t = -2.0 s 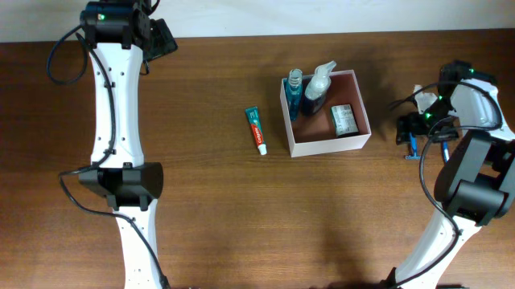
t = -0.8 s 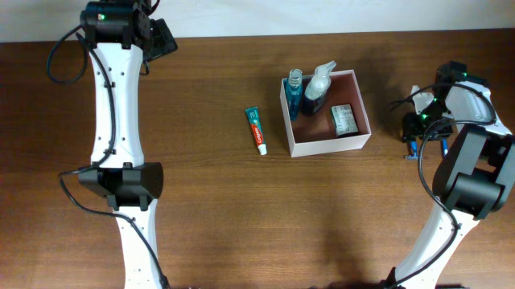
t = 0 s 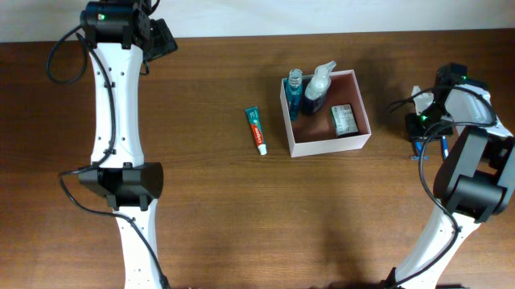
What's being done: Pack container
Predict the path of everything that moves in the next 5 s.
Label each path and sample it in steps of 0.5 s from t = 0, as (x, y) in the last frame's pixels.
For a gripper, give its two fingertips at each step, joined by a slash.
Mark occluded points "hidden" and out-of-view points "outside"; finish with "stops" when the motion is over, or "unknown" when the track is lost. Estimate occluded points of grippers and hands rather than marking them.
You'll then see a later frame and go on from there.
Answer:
blue razor: (418, 142) (407, 129) (389, 110) (371, 91) (351, 105) (344, 111) stops
robot's right gripper: (411, 141)/(416, 141) (407, 142)/(408, 142) (403, 93)/(403, 93) (363, 83)/(363, 83) (353, 93)/(357, 93) (394, 100)/(411, 97) (441, 117)/(461, 119) (435, 137)/(455, 138) (432, 146)/(450, 146) (433, 146)/(448, 147) (440, 151)/(440, 151)

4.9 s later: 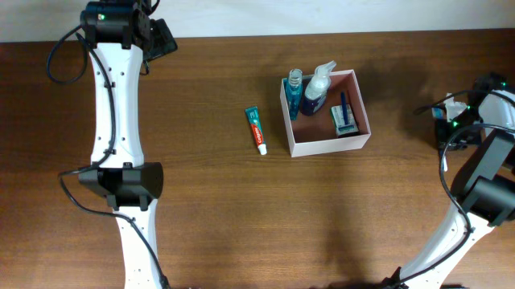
blue and white toothbrush: (442, 138) (438, 96) (376, 81) (342, 103) (318, 132) stops
robot's left gripper: (122, 64)/(162, 48) (122, 64)/(162, 48) (122, 64)/(162, 48) (122, 64)/(162, 48) (122, 64)/(162, 48) (122, 64)/(162, 48) (122, 64)/(162, 47) (136, 68)/(174, 50) (193, 95)/(231, 82) (217, 112)/(254, 104) (231, 129)/(266, 124)
robot's right gripper: (440, 149)/(440, 149) (433, 105)/(433, 105) (371, 89)/(371, 89) (341, 88)/(342, 88) (341, 84)/(348, 91) (355, 67)/(384, 94) (464, 87)/(483, 123) (490, 100)/(506, 138) stops

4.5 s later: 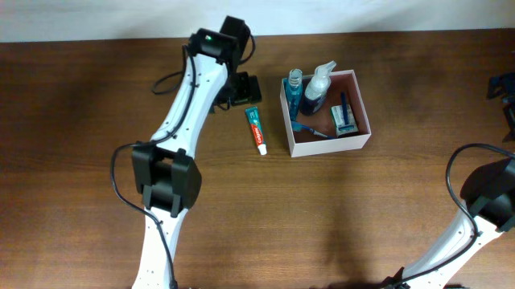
toothpaste tube: (256, 130) (256, 130) (256, 130) (253, 131) (247, 131) (248, 110) (255, 86) (259, 88) stops
robot's left gripper: (217, 112)/(254, 104) (231, 129)/(266, 124) (235, 132)/(270, 128) (235, 137)/(269, 133) (247, 136)/(254, 135) (241, 102)/(250, 101) (282, 62)/(292, 64) (240, 48)/(265, 46) (232, 61)/(266, 48) (237, 80)/(267, 63) (238, 91)/(266, 73)

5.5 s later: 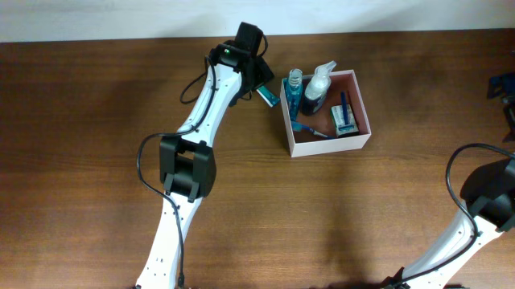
toothpaste tube: (259, 88) (259, 88) (259, 88) (259, 88) (259, 88) (257, 90) (251, 92) (236, 99) stops
robot's left gripper: (237, 97)/(265, 78) (235, 102)/(262, 84) (238, 92)/(265, 75) (261, 67)/(261, 67) (265, 70)/(265, 70) (261, 82)/(261, 82) (258, 87)/(258, 87) (235, 88)/(235, 88) (229, 75)/(229, 75) (217, 92)/(239, 74) (216, 105)/(237, 87)

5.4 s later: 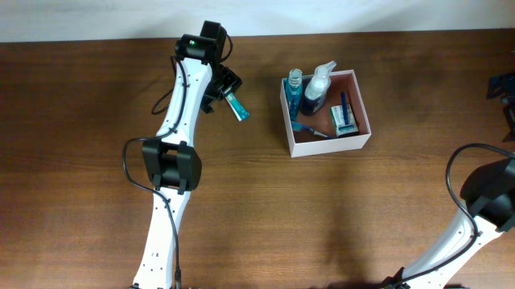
toothpaste tube: (233, 101) (233, 101) (231, 102) (223, 107) (216, 111) (217, 113) (218, 107) (232, 78) (269, 72) (314, 90) (323, 106)
robot's left gripper: (214, 110)/(234, 92) (214, 110)/(234, 92) (214, 114)/(234, 97) (203, 122)/(223, 104) (201, 118)/(214, 106) (211, 112)/(215, 107) (212, 109)/(215, 106) (217, 77)/(220, 74) (283, 40)/(288, 39) (331, 66)/(336, 68) (326, 86)/(331, 91)

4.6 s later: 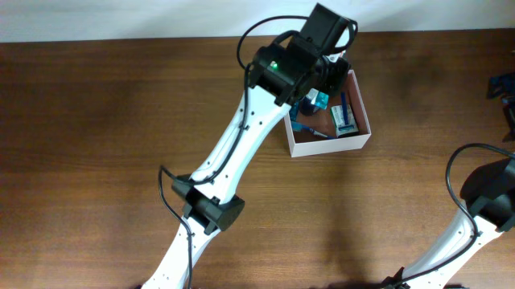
blue razor: (344, 111) (344, 111) (332, 105) stops
toothpaste tube: (323, 93) (323, 109) (328, 107) stops
robot's left gripper: (331, 69)/(336, 71) (327, 88)/(332, 92) (319, 78)/(349, 103) (251, 37)/(299, 63) (177, 61)/(233, 76) (178, 63)/(233, 77) (189, 47)/(238, 63) (160, 109)/(204, 120) (138, 159)/(184, 167) (124, 172)/(169, 171) (121, 176)/(164, 173)

